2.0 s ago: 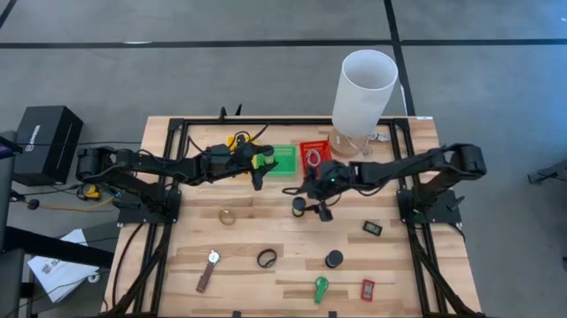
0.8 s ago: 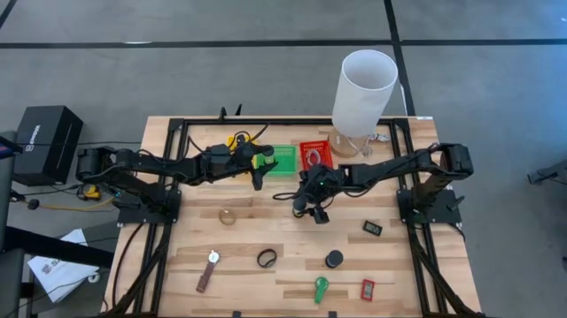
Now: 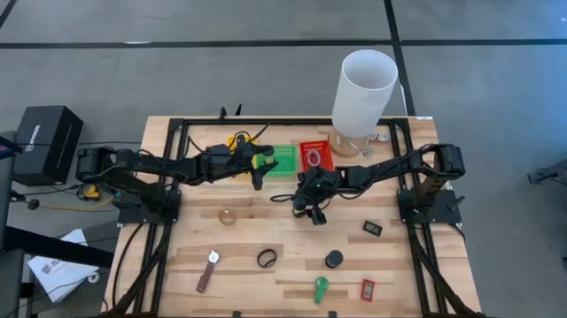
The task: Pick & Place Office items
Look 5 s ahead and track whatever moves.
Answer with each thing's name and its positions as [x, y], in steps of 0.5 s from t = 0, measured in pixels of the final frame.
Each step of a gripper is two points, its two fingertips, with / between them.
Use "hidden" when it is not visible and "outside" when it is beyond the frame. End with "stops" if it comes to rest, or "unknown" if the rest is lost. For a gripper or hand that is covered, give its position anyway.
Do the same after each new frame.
small green jar with black lid: [299, 208] [298, 208] [295, 205] [292, 200] [289, 178] [289, 153] [289, 152] [287, 153] [284, 153] [282, 155] [282, 157]
robot's right gripper: [295, 215]/[291, 201] [293, 213]/[291, 202] [289, 211]/[287, 200] [286, 206]/[284, 196] [280, 183]/[279, 172] [281, 157]/[282, 146] [281, 155]/[282, 144] [278, 157]/[280, 147] [276, 152]/[279, 142] [275, 155]/[278, 145] [274, 158]/[277, 149]

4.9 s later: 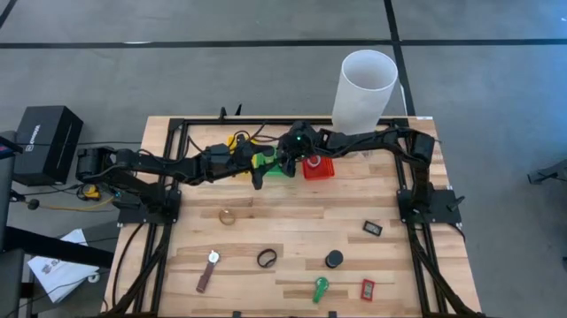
robot's right gripper: [274, 159]/[277, 149] [275, 157]/[278, 148] [276, 159]/[279, 148] [279, 164]/[282, 153] [291, 163]/[295, 151] [309, 181]/[313, 169] [348, 202]/[353, 188] [364, 213]/[367, 197] [369, 215]/[372, 199] [372, 219]/[375, 205] [369, 230]/[371, 217]

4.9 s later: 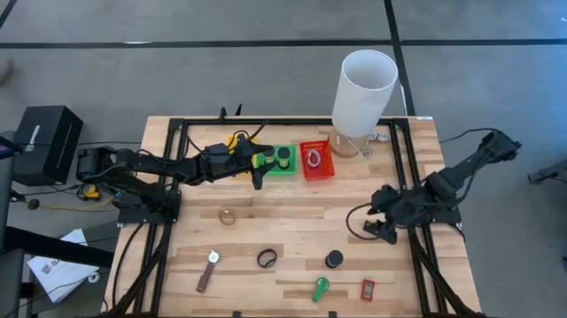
small black digital display: [372, 228] [371, 228] [370, 229] [366, 230] [361, 230] hidden hidden [316, 199] [316, 204] [316, 209] [315, 209]
robot's left gripper: [272, 148]/[278, 161] [272, 147]/[279, 161] [272, 147]/[279, 160] [273, 147]/[279, 160] [273, 146]/[279, 160] [273, 145]/[279, 159] [282, 167]/[282, 185] [297, 184]/[294, 202] [314, 200]/[309, 216] [317, 206]/[311, 221] [316, 207]/[312, 219]
robot's right gripper: [367, 227]/[368, 214] [370, 232]/[373, 219] [370, 234]/[373, 220] [371, 235]/[374, 222] [371, 232]/[372, 225] [355, 220]/[357, 213] [325, 204]/[326, 196] [316, 204]/[316, 198] [319, 212]/[318, 207] [315, 211]/[315, 205] [312, 210]/[311, 205]

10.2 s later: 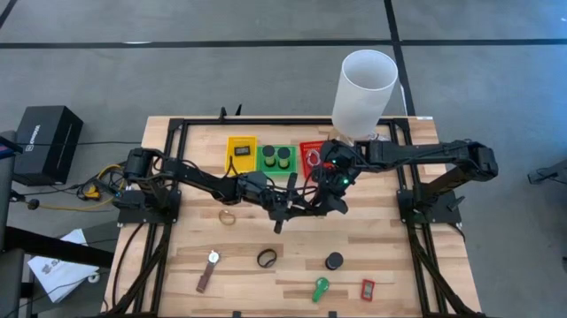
small black digital display: [317, 209] [317, 208] [299, 203] [253, 165] [244, 153] stops
robot's left gripper: [315, 209]/[313, 213] [314, 205]/[313, 209] [297, 201]/[296, 205] [259, 163]/[260, 166] [237, 152]/[239, 154] [239, 157]/[241, 160] [240, 152]/[246, 159] [261, 155]/[265, 164] [268, 175]/[269, 185] [269, 171]/[270, 181] [269, 171]/[270, 180]
robot's right gripper: [315, 214]/[313, 205] [321, 215]/[319, 204] [337, 194]/[338, 180] [343, 175]/[347, 161] [335, 177]/[338, 163] [333, 182]/[336, 168] [331, 182]/[334, 167] [330, 181]/[334, 167] [327, 179]/[331, 165] [326, 194]/[325, 179] [343, 247]/[332, 234]

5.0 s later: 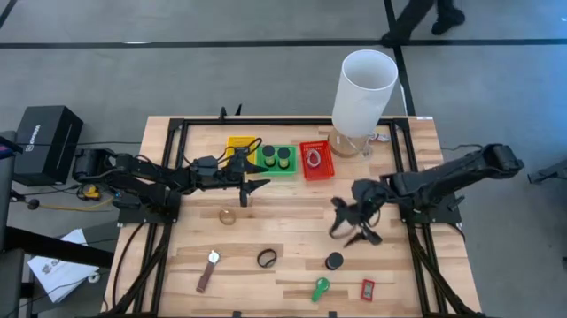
robot's right gripper: [343, 247]/[332, 234] [343, 275]/[328, 263] [338, 275]/[324, 263] [338, 274]/[324, 262] [335, 272]/[322, 261] [333, 271]/[320, 260] [333, 271]/[320, 260] [330, 268]/[317, 257] stops

